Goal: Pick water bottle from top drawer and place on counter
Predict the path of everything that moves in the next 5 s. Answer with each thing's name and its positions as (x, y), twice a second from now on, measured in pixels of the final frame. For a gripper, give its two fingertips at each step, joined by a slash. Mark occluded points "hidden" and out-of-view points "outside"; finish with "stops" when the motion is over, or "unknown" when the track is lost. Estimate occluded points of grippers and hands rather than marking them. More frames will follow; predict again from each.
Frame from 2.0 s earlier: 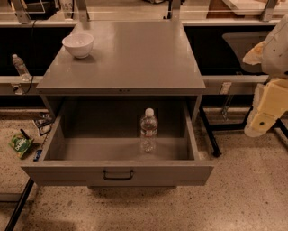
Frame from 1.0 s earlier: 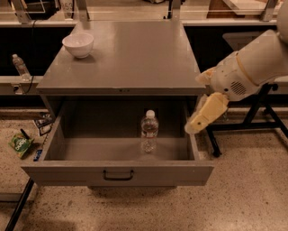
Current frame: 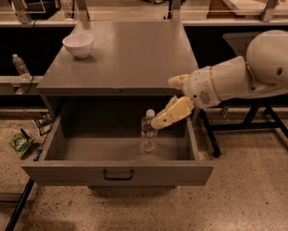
clear plastic water bottle: (149, 131) (149, 131) (149, 131) (149, 131) (149, 131) (148, 132) (145, 132) (148, 114) (152, 92) (151, 69) (151, 67)
robot gripper with yellow fingers: (153, 124)/(169, 82) (150, 131)/(166, 91) (150, 139)/(166, 102) (150, 141)/(167, 105) (146, 139)/(162, 109) (140, 135)/(153, 114) (136, 131)/(145, 116) (140, 112)/(148, 97) (146, 88)/(152, 75) (147, 61)/(152, 51) (146, 60)/(152, 49)

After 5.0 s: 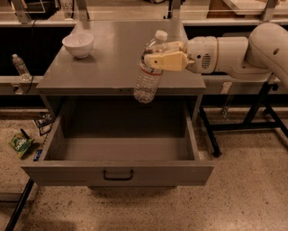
clear plastic water bottle: (151, 67) (148, 44) (143, 31) (139, 29) (138, 32) (136, 33) (136, 37) stops
robot gripper with yellow fingers: (146, 60)/(152, 49) (142, 35)/(148, 27) (136, 21)/(143, 14) (130, 19)/(139, 13) (127, 23)/(137, 17) (126, 25)/(135, 19) (126, 28)/(135, 22) (125, 29)/(135, 22) (122, 32)/(139, 20) (121, 35)/(143, 18) (133, 36)/(153, 20)

